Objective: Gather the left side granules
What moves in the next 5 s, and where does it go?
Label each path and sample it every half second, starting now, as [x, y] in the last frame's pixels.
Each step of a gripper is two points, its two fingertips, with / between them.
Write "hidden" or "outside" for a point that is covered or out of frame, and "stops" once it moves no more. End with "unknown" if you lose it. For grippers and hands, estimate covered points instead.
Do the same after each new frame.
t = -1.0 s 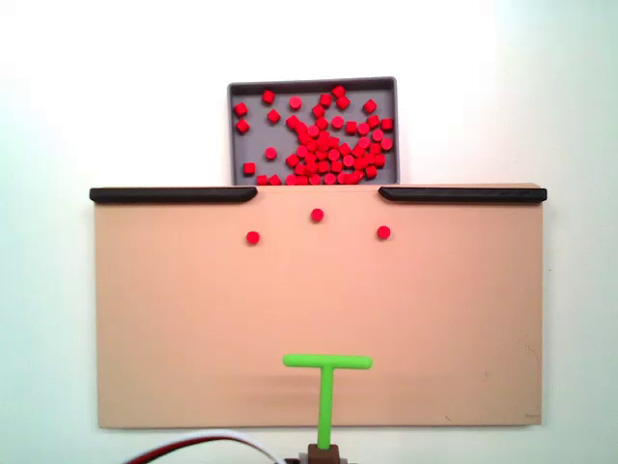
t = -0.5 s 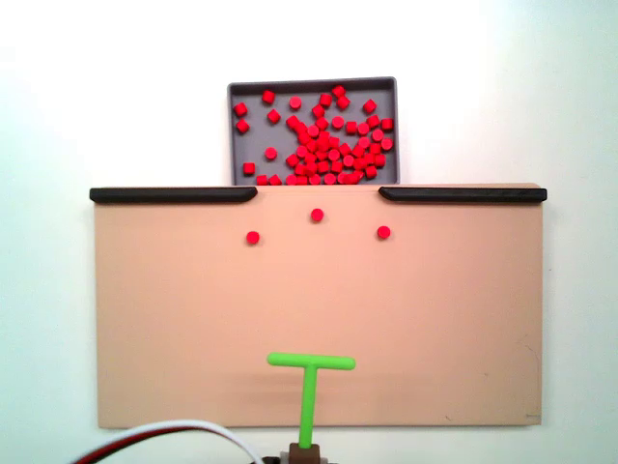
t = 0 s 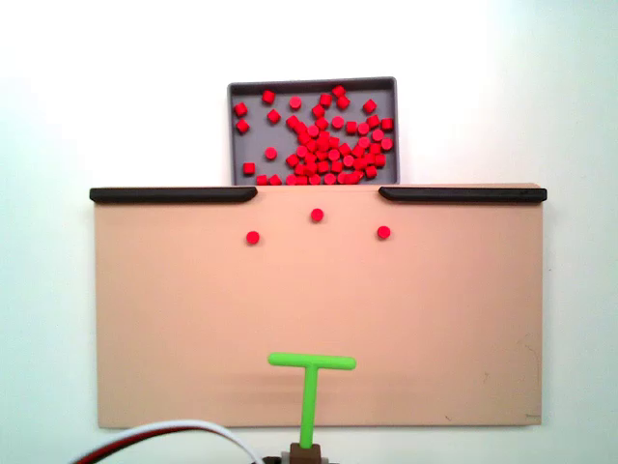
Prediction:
green T-shaped pusher: [310, 403] [309, 403] [310, 403] [311, 402] [280, 396] [236, 349] [206, 294] [178, 277] [183, 272] [193, 261] [219, 252]
robot gripper: [286, 453]/[324, 459] [285, 453]/[323, 459] [286, 453]/[325, 458] [287, 452]/[325, 459] [242, 440]/[275, 454] [182, 374]/[202, 403] [147, 298]/[159, 331] [119, 271]/[126, 305] [131, 262]/[135, 294] [142, 250]/[146, 281] [171, 240]/[174, 271]

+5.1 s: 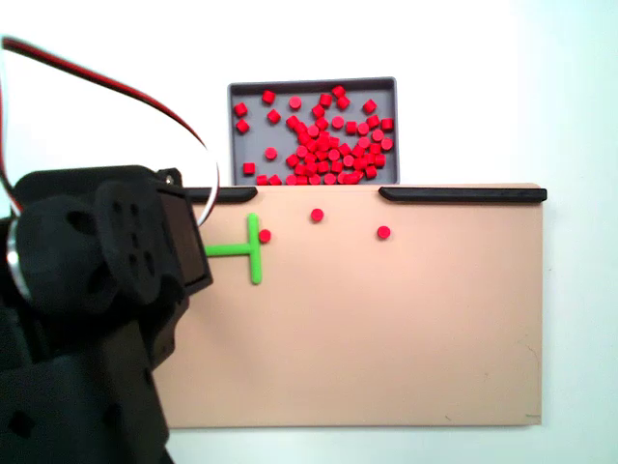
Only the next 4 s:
red cylindrical granule: [265, 236] [315, 229] [325, 228] stops
green T-shaped pusher: [225, 250] [276, 238] [287, 235] [299, 295] [312, 355] [320, 391] stops
robot gripper: [178, 238]/[181, 269] [235, 225]/[237, 256] [246, 222]/[248, 253] [266, 307]/[282, 328] [285, 393]/[317, 403] [296, 443]/[337, 448] stops

